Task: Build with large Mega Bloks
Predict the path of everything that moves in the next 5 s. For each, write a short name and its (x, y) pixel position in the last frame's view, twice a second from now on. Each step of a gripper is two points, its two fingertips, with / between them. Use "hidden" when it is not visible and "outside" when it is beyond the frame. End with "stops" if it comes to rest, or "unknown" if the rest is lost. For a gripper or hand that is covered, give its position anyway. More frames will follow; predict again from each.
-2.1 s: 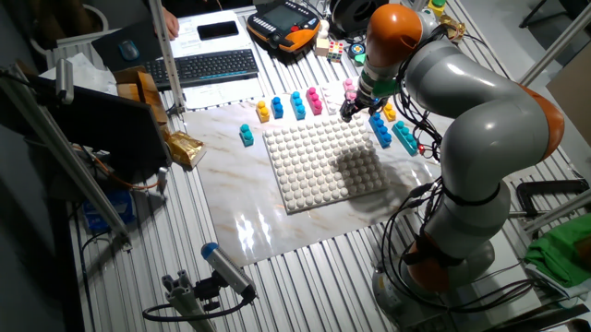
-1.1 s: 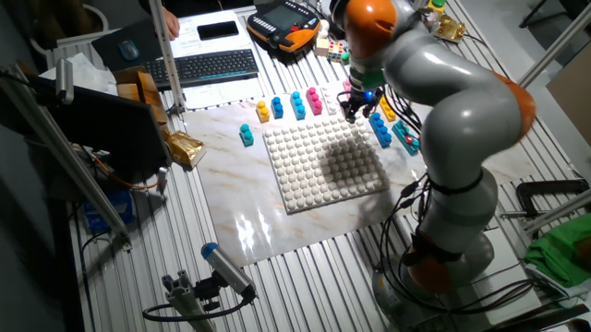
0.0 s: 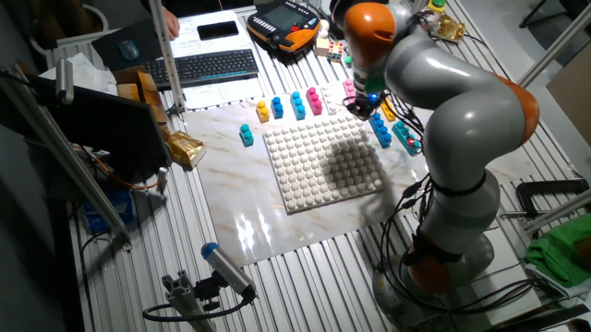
robot gripper: (352, 114)/(368, 120) (365, 121)/(380, 125) (379, 121)/(393, 126) (391, 122)/(405, 126) (392, 121)/(406, 127) (392, 122)/(407, 128) (393, 123)/(408, 127) (395, 126)/(410, 129) (398, 133)/(413, 132) stops

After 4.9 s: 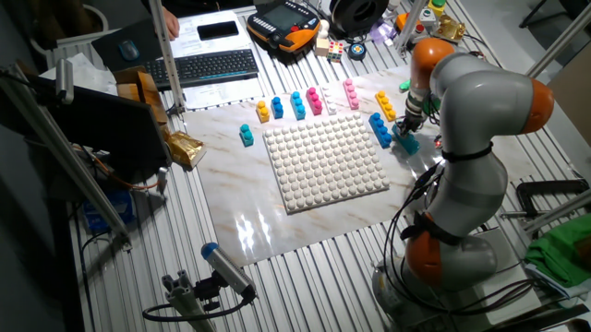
long teal block: (405, 138) (405, 136) (407, 134) (399, 132) (388, 131) (380, 131) (380, 130) (378, 131) (376, 131) (372, 131) (368, 132)
robot gripper: (398, 136)/(413, 133) (402, 136)/(410, 134) (404, 134)/(412, 131) (395, 131)/(403, 128) (384, 130)/(393, 127) (376, 129)/(384, 126) (375, 129)/(383, 126) (374, 129)/(382, 126) (370, 128)/(379, 125) (367, 129)/(375, 126) (363, 130)/(371, 127)

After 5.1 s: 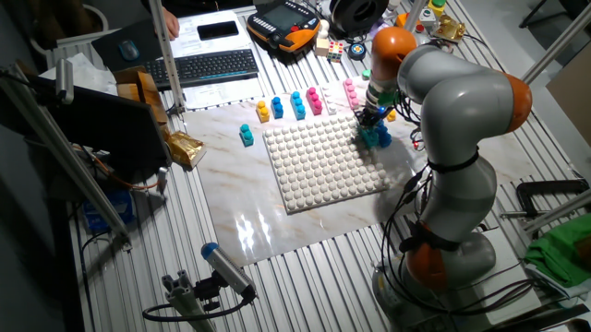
robot gripper: (362, 130)/(370, 127) (361, 131)/(369, 128) (361, 130)/(369, 127) (358, 126)/(374, 122) (366, 121)/(383, 117) (372, 126)/(388, 122) (372, 129)/(388, 126) (371, 130)/(387, 127) (373, 130)/(388, 126) stops

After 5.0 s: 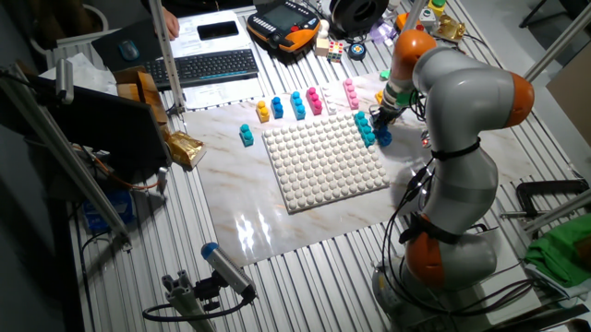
long dark blue block: (381, 129) (382, 127) (379, 124) (376, 121) (378, 120) (375, 120) (361, 123) (351, 128) (351, 131) stops
robot gripper: (377, 129)/(385, 126) (378, 125)/(386, 123) (375, 122)/(383, 119) (372, 119)/(380, 116) (373, 118)/(381, 115) (370, 117)/(378, 114) (356, 120)/(365, 117) (345, 126)/(354, 123) (345, 130)/(353, 127) stops

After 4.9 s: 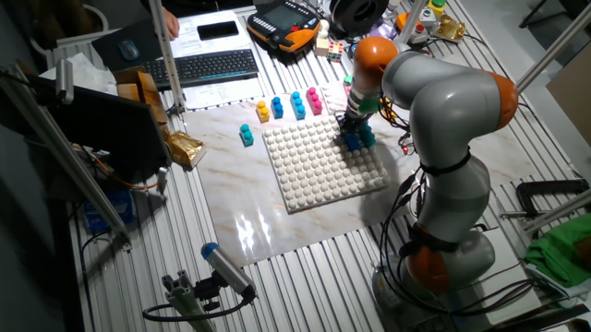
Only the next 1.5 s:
robot gripper: (344, 134)/(353, 131) (343, 133)/(353, 130) (340, 126)/(356, 123) (350, 118)/(357, 116)

